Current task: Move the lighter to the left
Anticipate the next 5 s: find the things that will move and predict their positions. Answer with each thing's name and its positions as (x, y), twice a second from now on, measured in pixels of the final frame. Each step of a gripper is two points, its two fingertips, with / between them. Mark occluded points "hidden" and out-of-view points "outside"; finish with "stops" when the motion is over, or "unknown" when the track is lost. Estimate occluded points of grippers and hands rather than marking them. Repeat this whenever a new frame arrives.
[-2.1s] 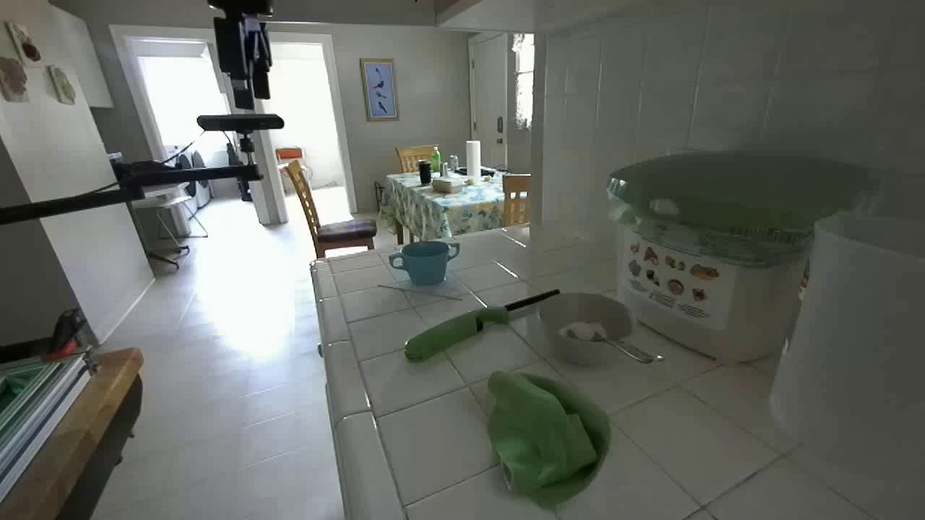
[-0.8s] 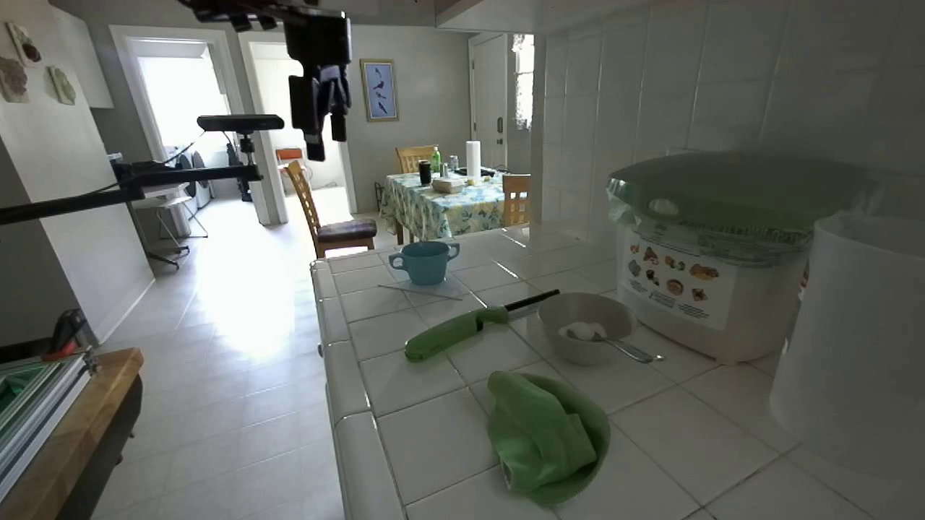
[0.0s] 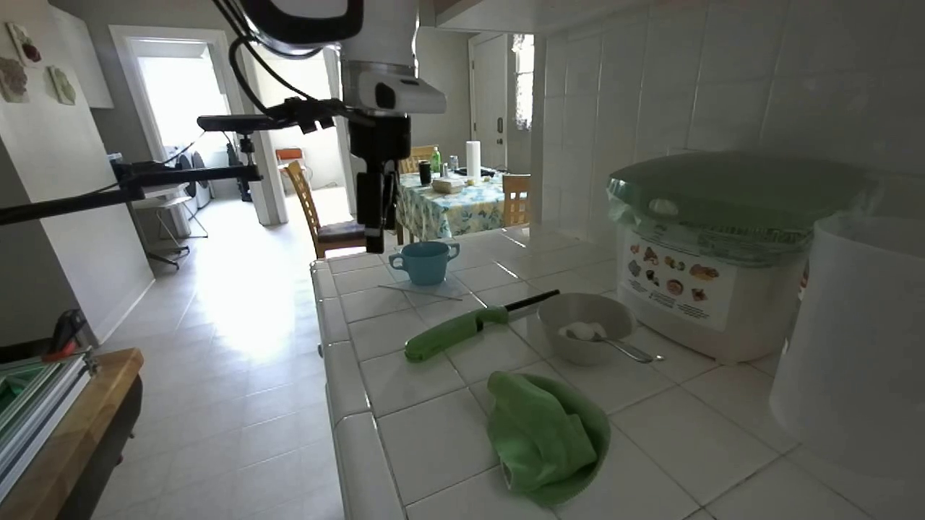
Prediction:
gripper: (378, 254)/(389, 233) (397, 262)/(406, 241) (431, 250)/(423, 232) (449, 272)/(429, 254) (441, 285)/(422, 275) (448, 293)/(426, 289) (474, 308)/(447, 303) (464, 330)/(438, 323) (468, 329)/(441, 325) (468, 331)/(449, 328) (471, 332)/(458, 332)

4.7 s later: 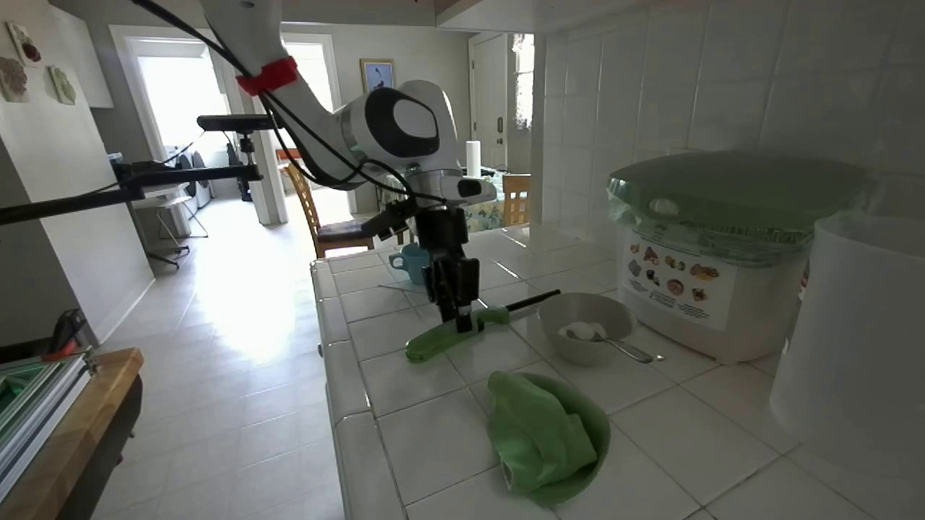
green long-neck lighter: (468, 326) (474, 326) (480, 313) (480, 302) (475, 298) stops
gripper: (467, 331)/(453, 330) (472, 332)/(458, 332) (483, 317)/(469, 313) (470, 297)/(455, 289) (457, 284)/(441, 274) (457, 286)/(438, 276) (463, 254)/(433, 252) (454, 276)/(429, 275) (462, 289)/(438, 285) (463, 305)/(446, 300) (463, 305)/(453, 301)

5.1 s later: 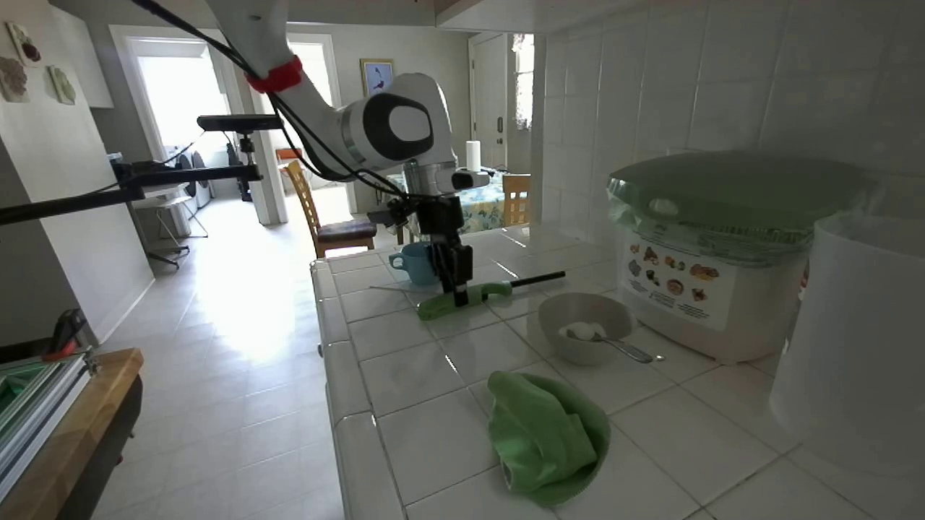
green long-neck lighter: (476, 295) (482, 276) (474, 253) (461, 256) (448, 260) (442, 262) (436, 264) (433, 265) (430, 270) stops
gripper: (463, 305)/(453, 301) (473, 290)/(460, 285) (464, 271)/(450, 262) (443, 278)/(430, 264) (438, 277)/(424, 261) (429, 283)/(416, 265) (426, 284)/(414, 266) (422, 282)/(411, 262) (418, 288)/(407, 267) (411, 285)/(402, 264) (410, 289)/(401, 268)

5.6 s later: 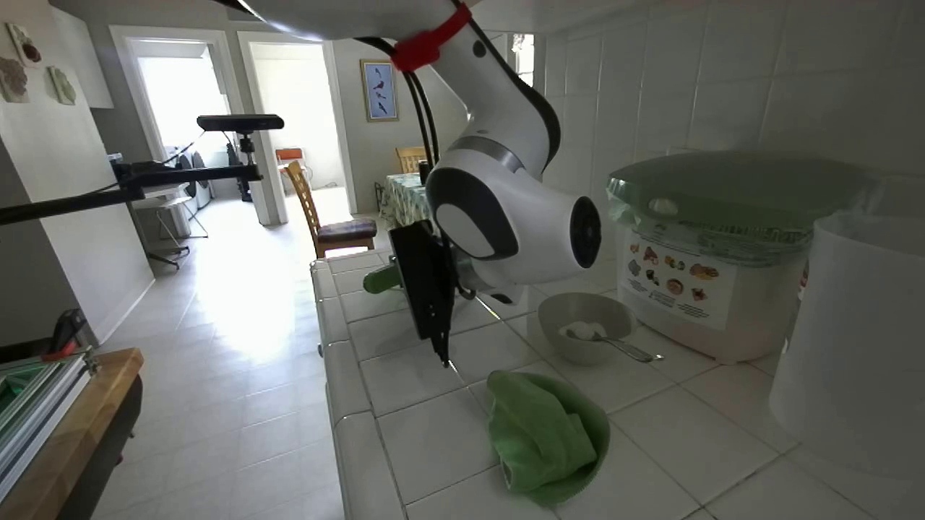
green long-neck lighter: (419, 267) (419, 271) (420, 273) (419, 277) (417, 285) (415, 292) stops
gripper: (402, 288)/(396, 266) (402, 292)/(397, 270) (401, 295)/(397, 273) (403, 294)/(399, 272) (405, 295)/(401, 272) (413, 311)/(407, 261) (416, 311)/(410, 259) (423, 296)/(411, 247) (434, 283)/(413, 239) (413, 253)/(384, 215) (397, 214)/(363, 192)

